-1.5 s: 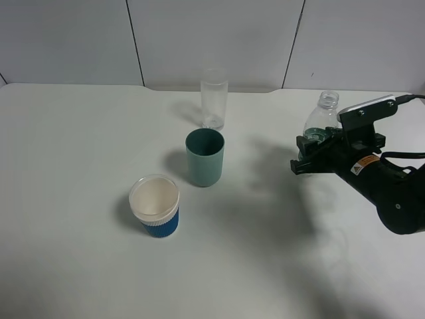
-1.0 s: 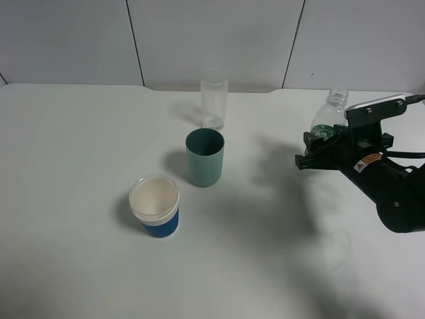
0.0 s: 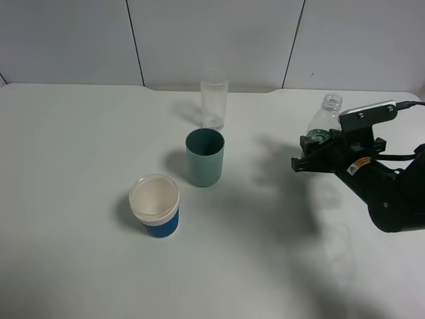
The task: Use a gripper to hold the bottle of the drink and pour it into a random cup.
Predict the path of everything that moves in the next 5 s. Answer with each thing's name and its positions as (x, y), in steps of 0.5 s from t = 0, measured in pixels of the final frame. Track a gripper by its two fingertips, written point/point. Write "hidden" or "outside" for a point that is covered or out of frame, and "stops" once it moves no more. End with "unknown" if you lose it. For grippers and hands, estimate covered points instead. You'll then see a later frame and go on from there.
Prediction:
black gripper: (303, 138)/(333, 131) (297, 141)/(338, 132) (297, 138)/(339, 128) (298, 130)/(341, 121) (308, 112)/(355, 103) (335, 88)/(389, 79) (374, 61)/(423, 52) (411, 34)/(424, 26) (387, 39)/(424, 35) (381, 57)/(424, 52) (379, 66)/(424, 61)

